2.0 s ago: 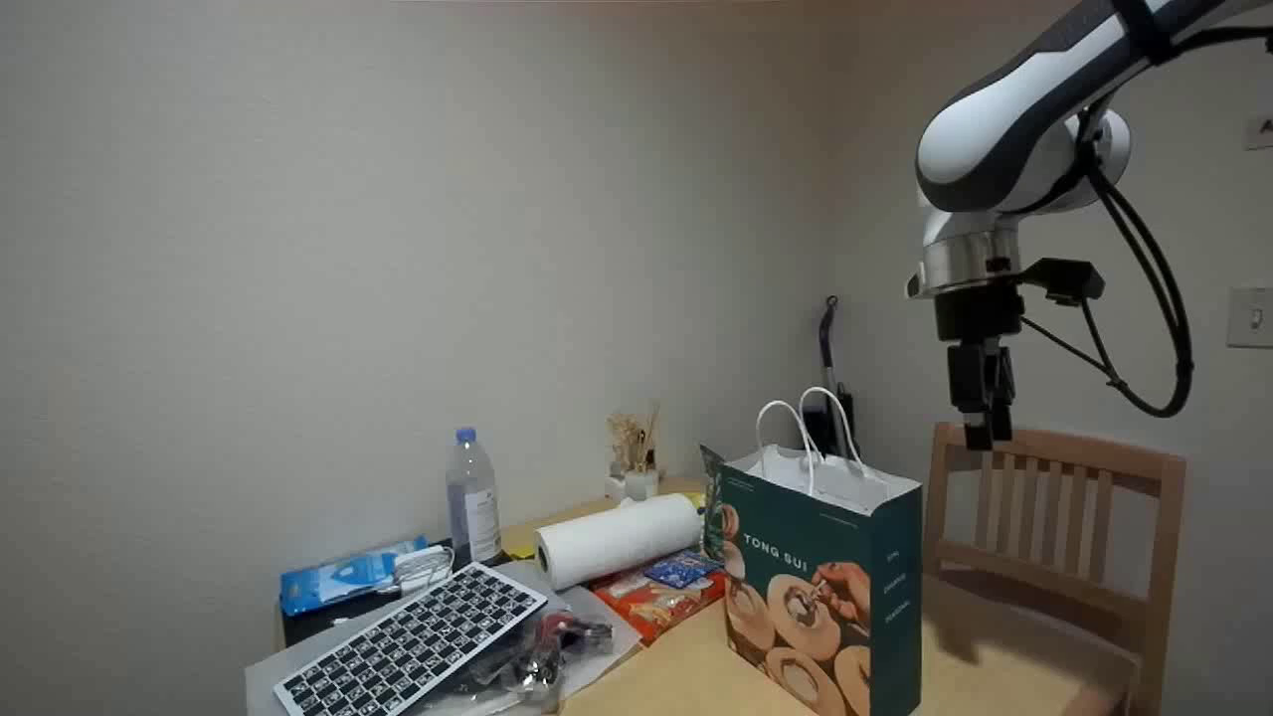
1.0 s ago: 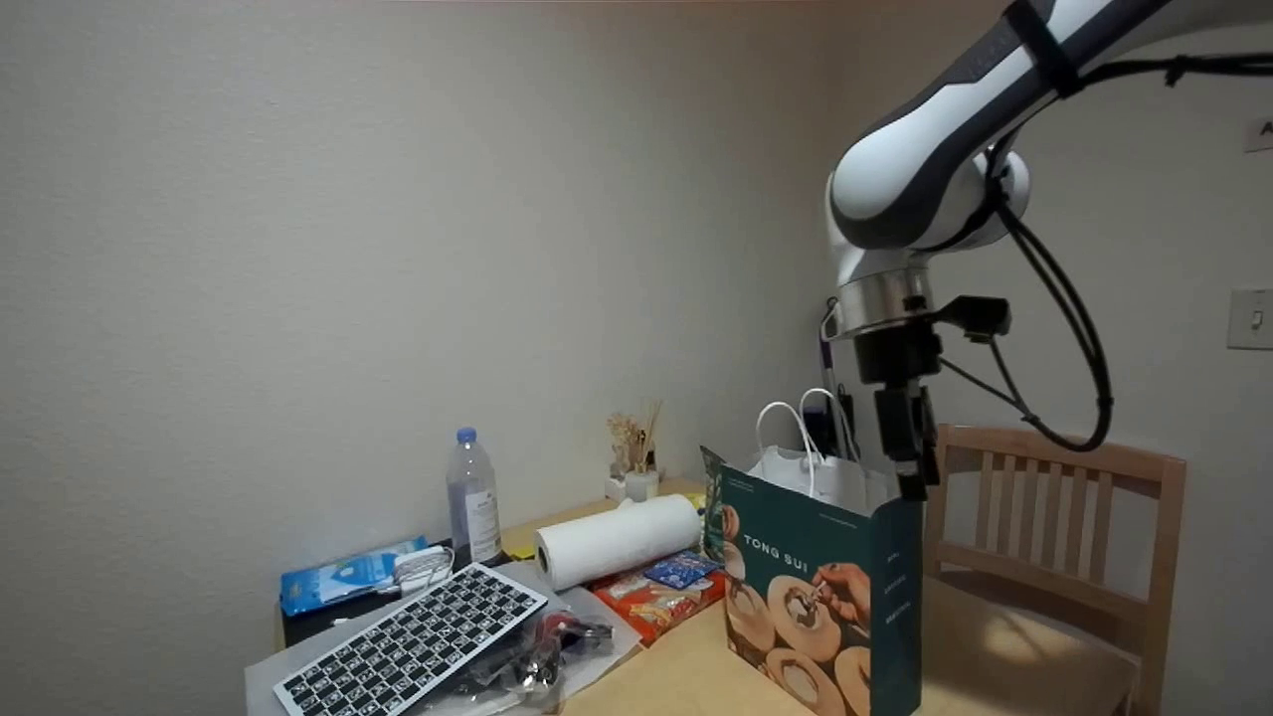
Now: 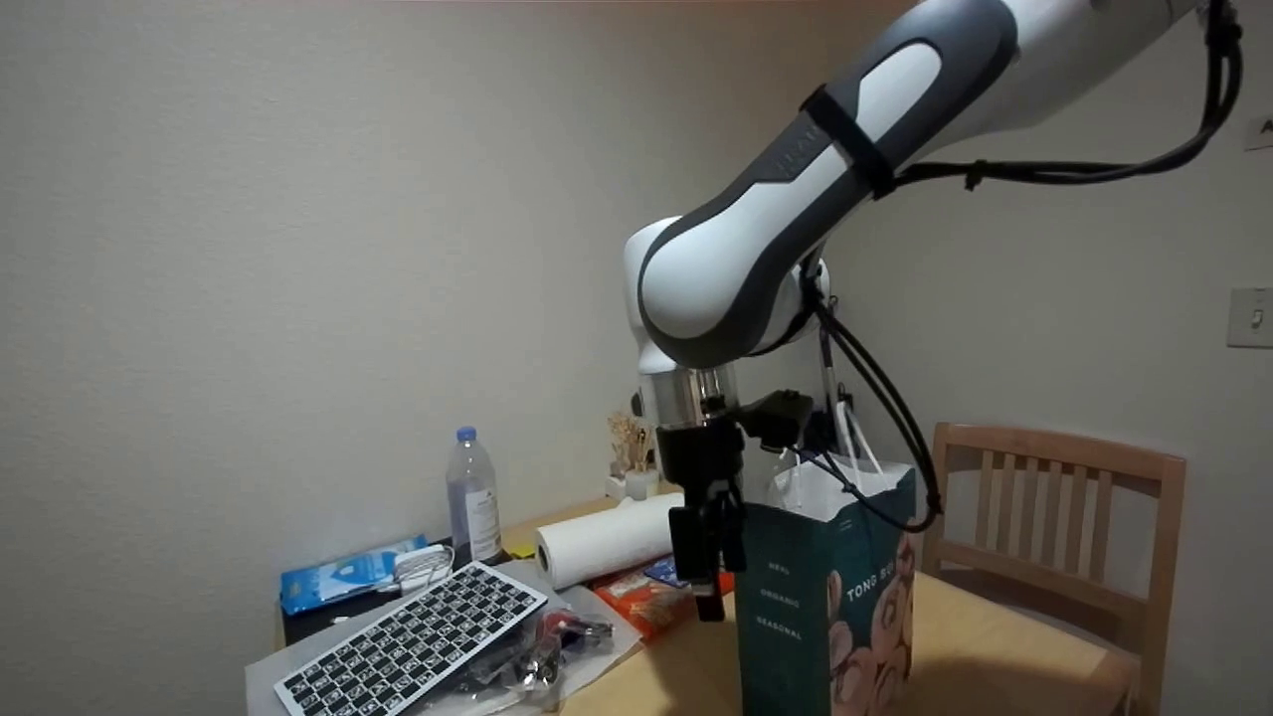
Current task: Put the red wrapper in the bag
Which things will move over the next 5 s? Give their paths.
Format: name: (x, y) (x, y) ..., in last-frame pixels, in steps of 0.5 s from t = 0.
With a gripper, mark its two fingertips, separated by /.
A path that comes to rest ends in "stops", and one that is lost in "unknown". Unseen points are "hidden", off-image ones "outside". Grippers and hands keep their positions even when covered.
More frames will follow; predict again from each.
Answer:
gripper: (738, 572)/(715, 616) (730, 519)/(700, 577) (714, 559)/(689, 622) (681, 656)/outside (690, 665)/outside (664, 660)/outside (647, 665)/outside outside outside outside outside

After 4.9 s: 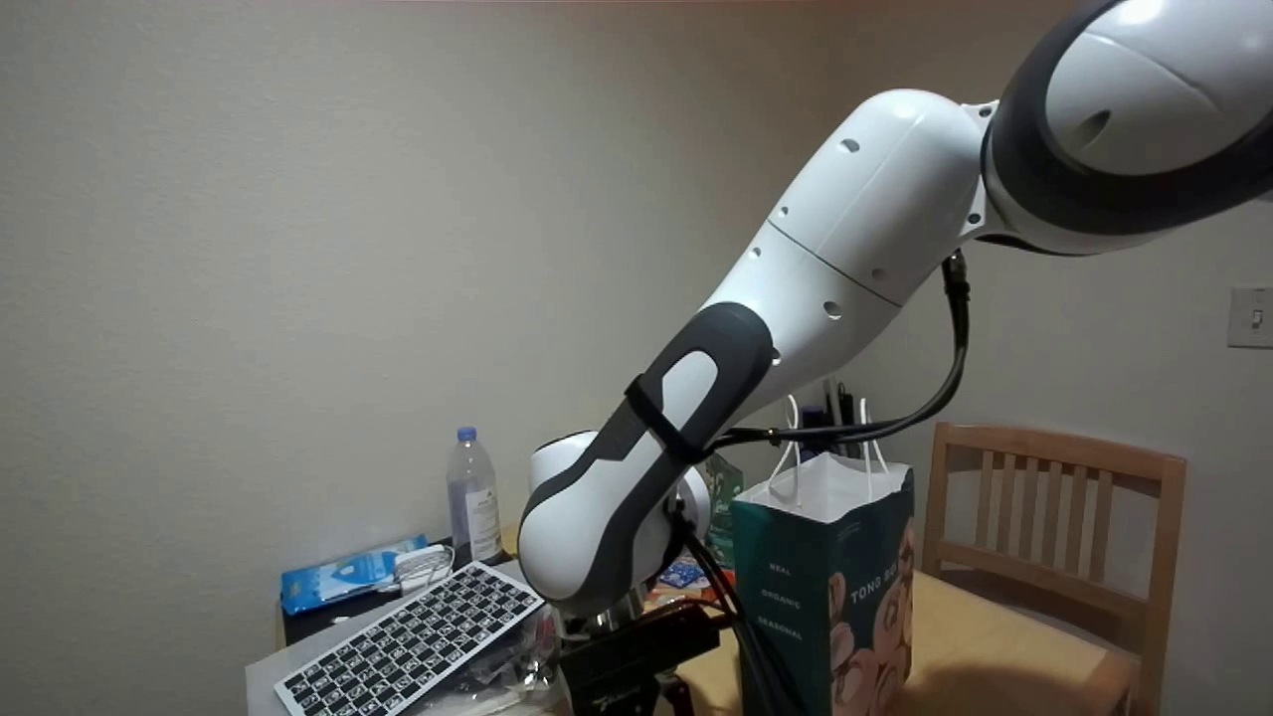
red snack wrapper: hidden hidden (603, 710) (606, 634) (615, 555) (625, 539) (695, 444) (741, 406) (726, 406) (751, 390) (783, 393)
gripper: outside outside outside (540, 685)/(536, 688) (570, 554)/(565, 557) (576, 538)/(572, 541) (642, 449)/(638, 451) (703, 393)/(699, 396) (674, 405)/(670, 407) (728, 366)/(724, 368) (740, 385)/(736, 386)

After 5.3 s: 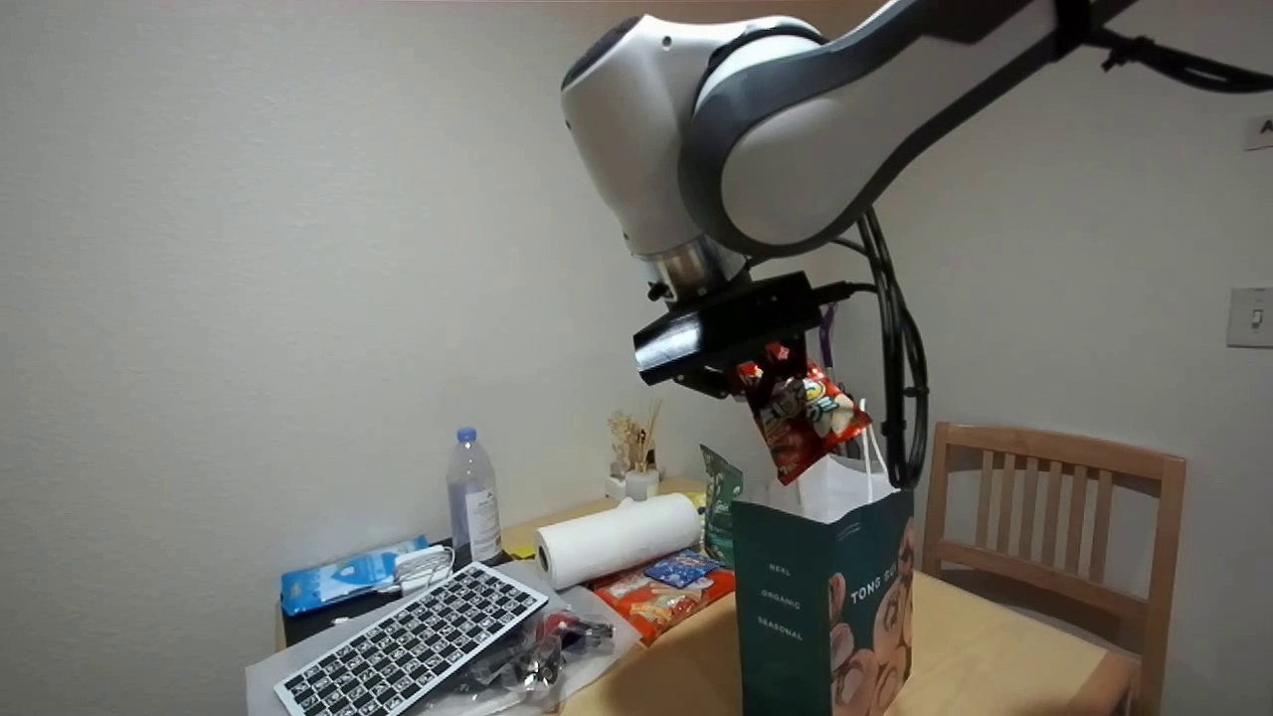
red snack wrapper: (802, 410) (820, 451) (829, 457) (811, 381) (855, 357) (843, 386) (822, 424) (801, 461) (801, 474) (817, 517) (810, 514)
gripper: (763, 406)/(760, 407) (785, 444)/(782, 445) (794, 452)/(790, 453) (764, 367)/(761, 368) (820, 340)/(816, 341) (803, 399)/(799, 399) (746, 425)/(743, 425) (765, 455)/(761, 455) (766, 464)/(763, 464) (794, 524)/(791, 524) (788, 521)/(784, 521)

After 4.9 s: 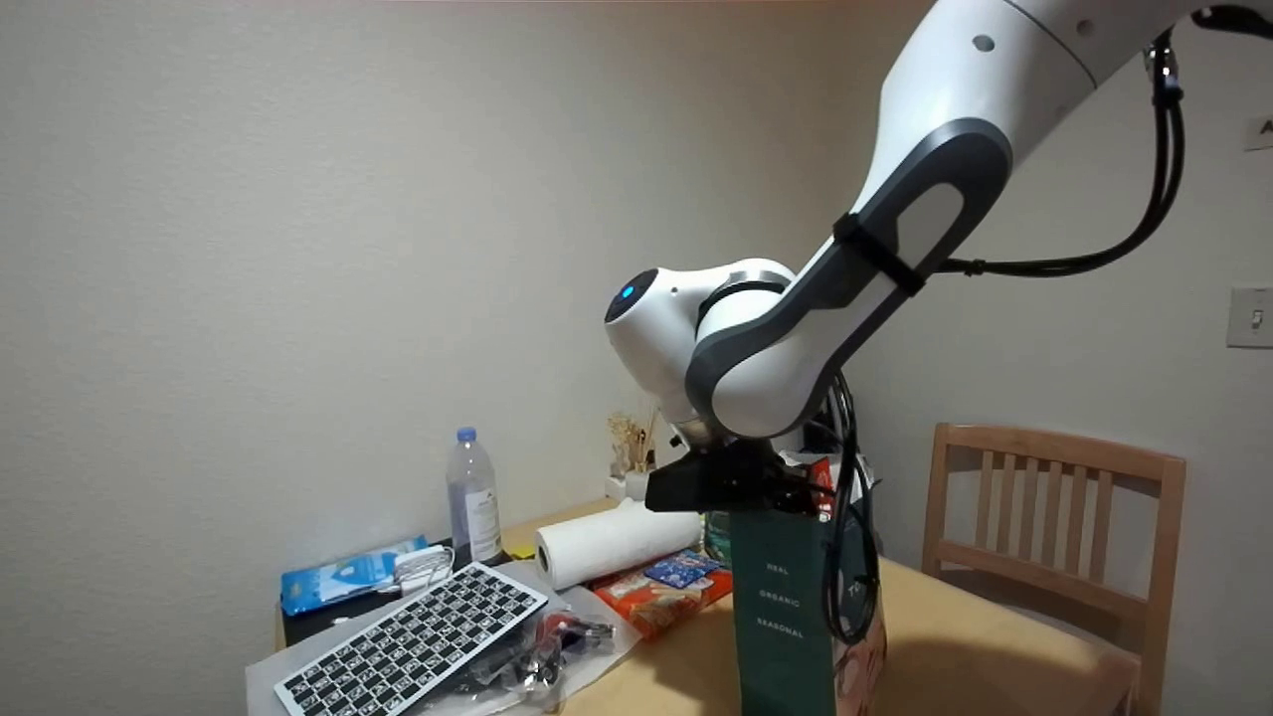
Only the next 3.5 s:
red snack wrapper: (812, 519) (802, 478) (804, 437) (804, 432) (806, 431) (806, 454) (807, 476) (808, 487)
gripper: (789, 523)/(786, 523) (766, 466)/(763, 467) (760, 422)/(756, 422) (760, 425)/(756, 426) (776, 411)/(773, 411) (782, 430)/(780, 430) (774, 473)/(771, 473) (777, 476)/(757, 473)

